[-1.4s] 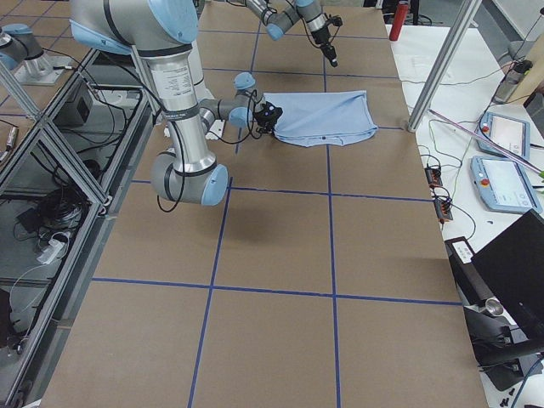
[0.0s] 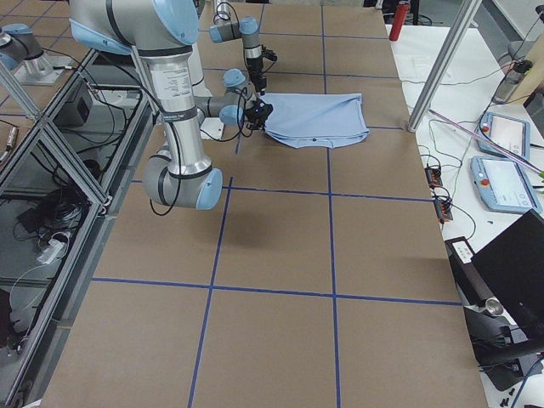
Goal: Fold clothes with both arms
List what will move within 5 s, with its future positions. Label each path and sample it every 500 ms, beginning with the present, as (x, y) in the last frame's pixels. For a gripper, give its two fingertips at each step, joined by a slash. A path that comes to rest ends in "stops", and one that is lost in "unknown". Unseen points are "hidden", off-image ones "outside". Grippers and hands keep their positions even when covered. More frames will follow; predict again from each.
light blue shirt: (314, 119) (314, 119) (310, 120) (302, 121) (303, 122) (306, 122) (310, 123) stops
robot's left gripper: (258, 94)/(263, 97) (256, 95)/(260, 98) (258, 97)/(258, 97) (253, 89)/(253, 89) (250, 78)/(250, 78) (289, 75)/(289, 75) (310, 84)/(310, 84) (341, 87)/(342, 88) (347, 69)/(350, 73) (341, 34)/(340, 38) outside/(333, 3)
robot's right gripper: (265, 130)/(265, 130) (265, 130)/(265, 130) (265, 129)/(265, 130) (253, 126)/(252, 126) (256, 112)/(256, 113) (299, 110)/(299, 111) (321, 120)/(321, 121) (352, 130)/(347, 137) (369, 141)/(360, 158) (375, 177)/(374, 199) (346, 220)/(351, 247)

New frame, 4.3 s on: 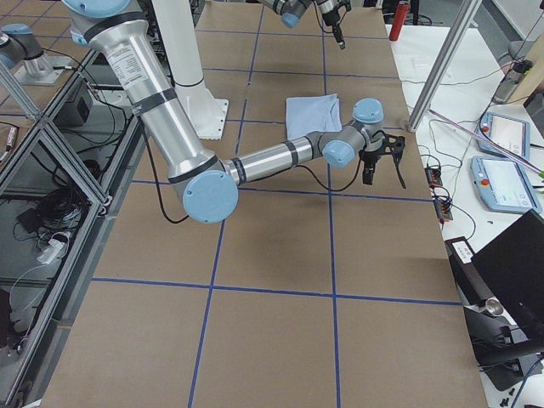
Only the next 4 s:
robot's left gripper: (343, 46)/(343, 50) (339, 8)/(336, 12) outside outside outside outside stops
robot's right gripper: (374, 163)/(370, 184) (364, 207)/(369, 233) (321, 226)/(325, 254) (314, 226)/(318, 253) (310, 233)/(313, 260) stops

